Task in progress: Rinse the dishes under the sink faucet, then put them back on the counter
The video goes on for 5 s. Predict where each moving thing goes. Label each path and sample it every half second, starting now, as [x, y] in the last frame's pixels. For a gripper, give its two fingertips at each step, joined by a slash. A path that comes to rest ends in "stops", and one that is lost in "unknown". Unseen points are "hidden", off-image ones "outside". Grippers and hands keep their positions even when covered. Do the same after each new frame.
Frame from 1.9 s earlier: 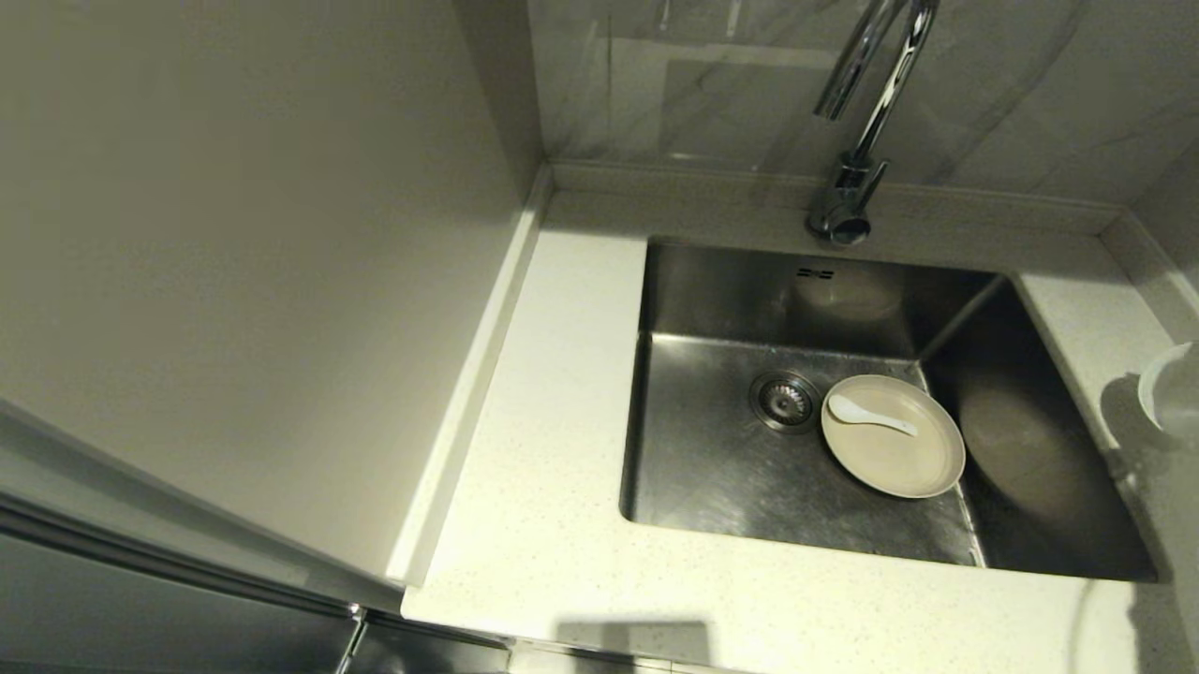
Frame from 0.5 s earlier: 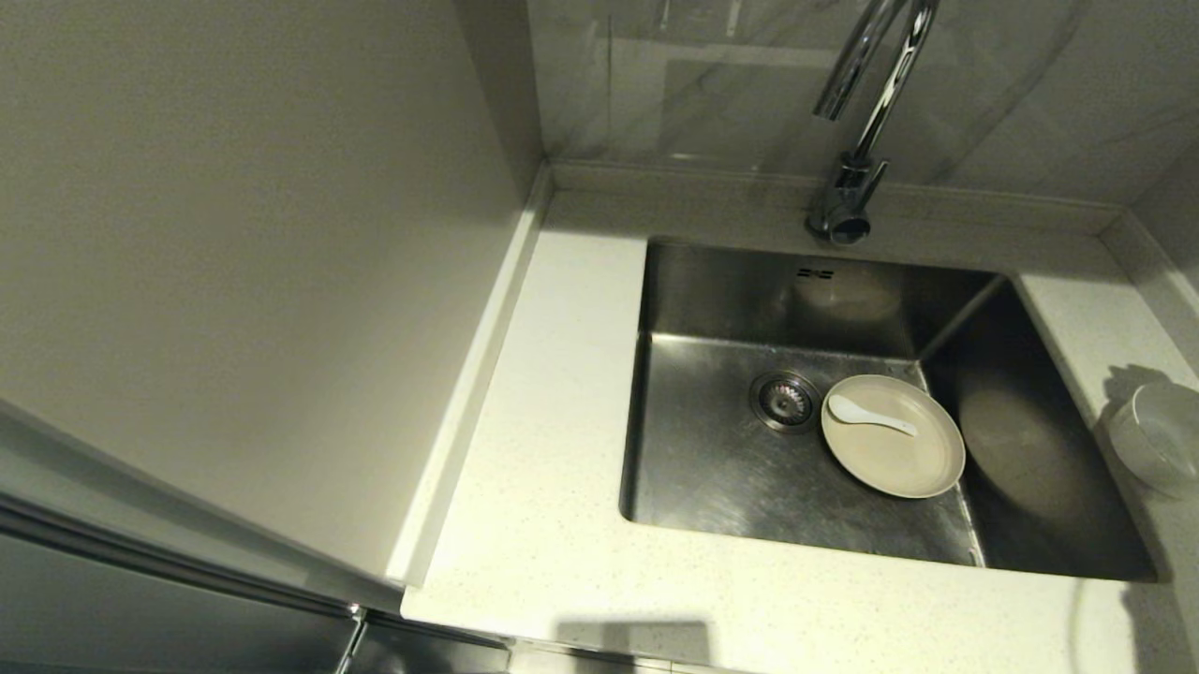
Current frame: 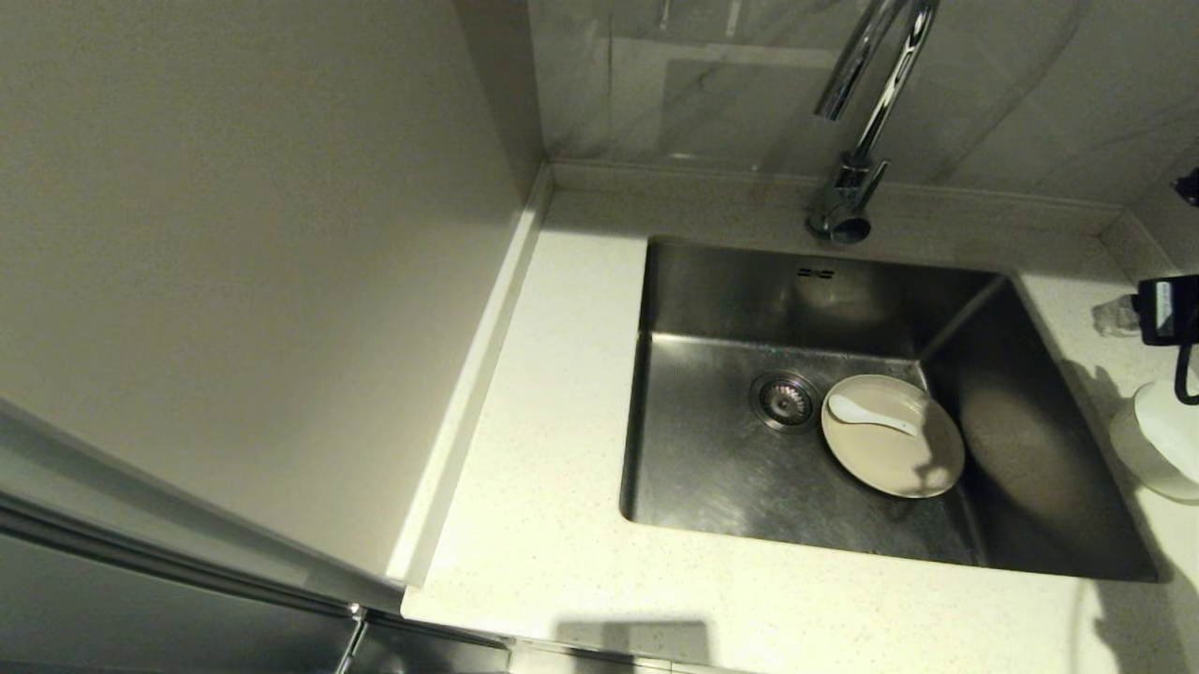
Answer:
beige plate: [892, 436] [892, 436] [892, 436] [892, 436] [892, 436] [892, 436] [892, 436] [892, 436] [892, 436] [890, 432] [881, 414]
robot's right gripper: [1103, 316]/outside [958, 320]/[1058, 293] [924, 347]/[1023, 342] [933, 422]/[1005, 393] [937, 404]/[973, 350] [912, 453]/[934, 399] [892, 454]/[914, 403] [871, 444]/[895, 398] [865, 455]/[887, 409] [865, 454]/[883, 417] [873, 436]/[876, 431]

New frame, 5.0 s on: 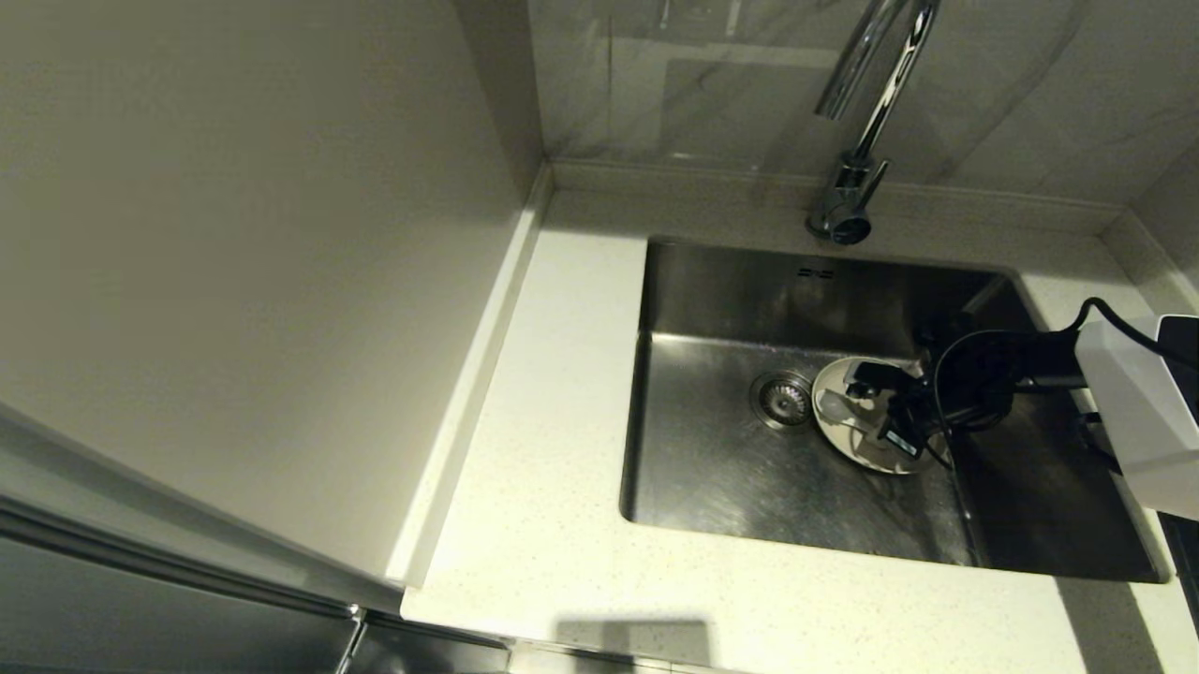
white ceramic spoon: [856, 414] [854, 395] [875, 373] [933, 313] [965, 324] [1080, 249] [1180, 305] hidden hidden [1172, 443] [1165, 455]
robot's right gripper: [873, 436]/[876, 431] [872, 417]/[875, 412] [902, 398]/[906, 393] [966, 350]/[969, 344] [1008, 342]/[1010, 335] [1144, 277]/[1149, 268] outside outside outside outside outside

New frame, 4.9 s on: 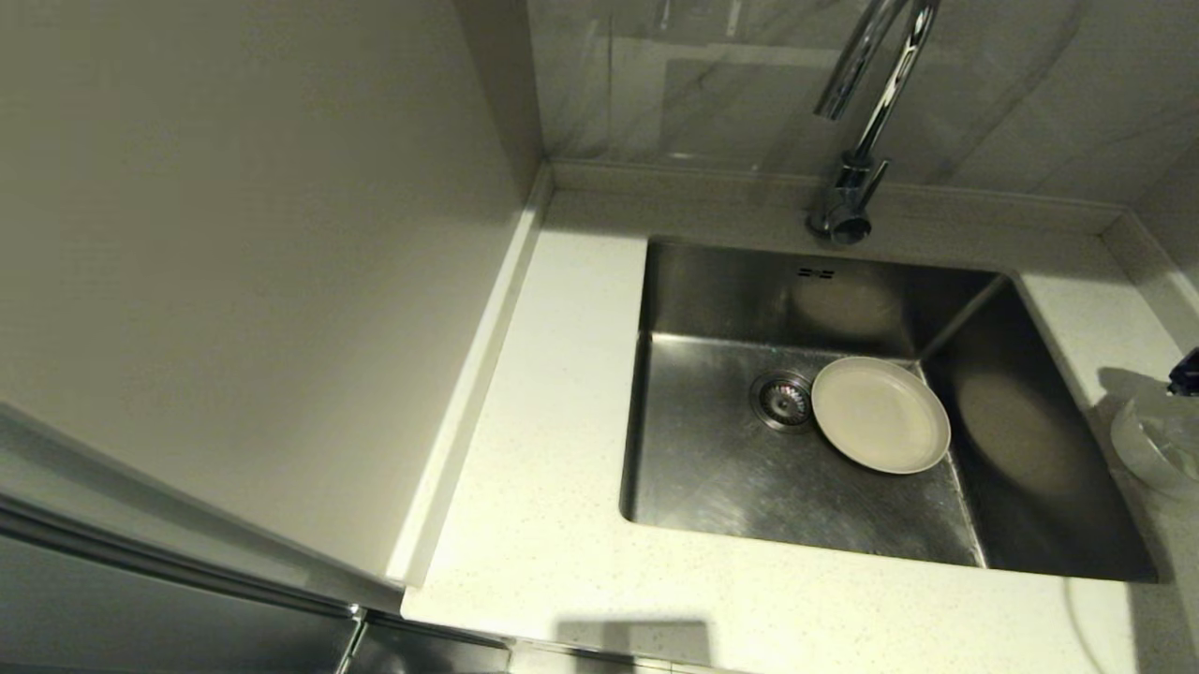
robot's right gripper: outside outside outside [1177, 401]/outside [986, 355]/[1058, 316] [862, 387]/[921, 351] [815, 422]/[874, 391] [802, 428]/[860, 400] [791, 432]/[847, 405] [790, 433]/[846, 407] [810, 426]/[840, 413]

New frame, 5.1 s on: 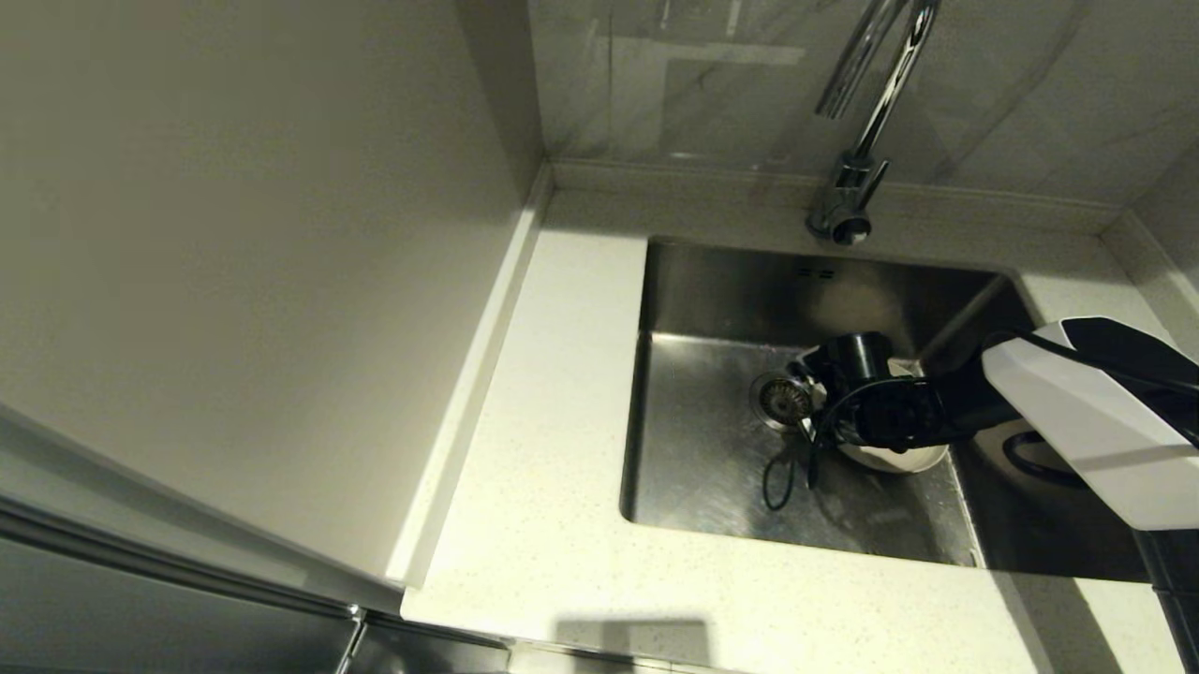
beige plate: [881, 414] [885, 404] [877, 394] [865, 384] [854, 374] [822, 370] [813, 421] [836, 432] [904, 392] [1034, 378] [1130, 369]
robot's right gripper: [813, 425]/[838, 414] [834, 413]/[835, 412] [856, 406]/[858, 406] [859, 412]/[860, 411] [820, 364]/[822, 363] [812, 278]/[813, 279] [793, 301]/[794, 304] [799, 321]/[801, 323] [870, 308]/[871, 309] [1015, 354]/[1017, 353] [1170, 432]/[1172, 430]

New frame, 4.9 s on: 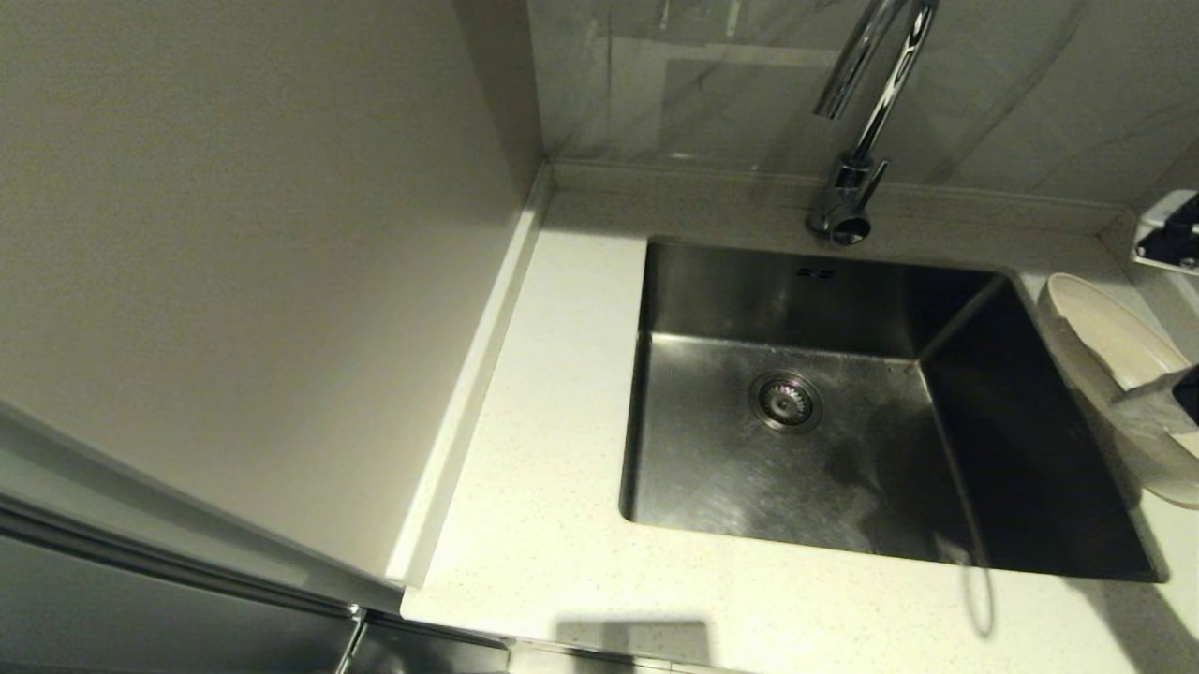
beige plate: [1130, 369] hidden hidden hidden hidden hidden hidden [1197, 627] stops
robot's right gripper: [1119, 405]/[1121, 403] outside outside outside outside outside outside outside stops

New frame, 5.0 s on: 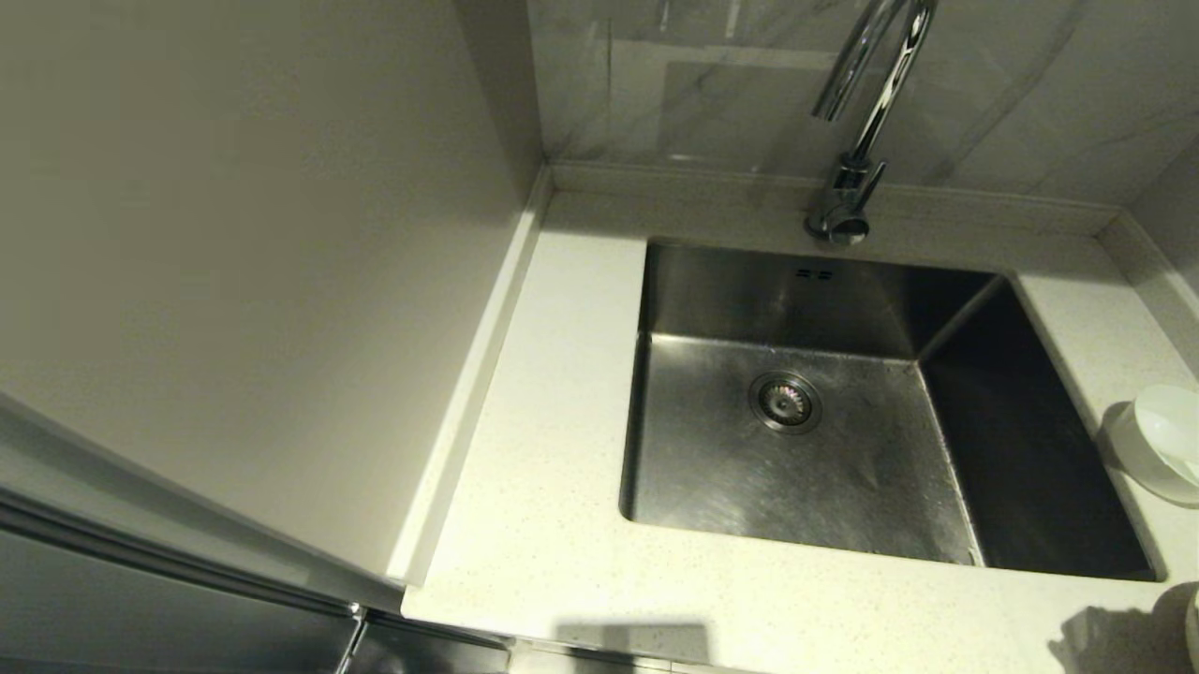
robot's right gripper: outside outside outside outside outside [1184, 660]/outside [1122, 491]/outside [1093, 369]/outside [1131, 336]/outside [1086, 352]/outside [1087, 347]/[1181, 338]

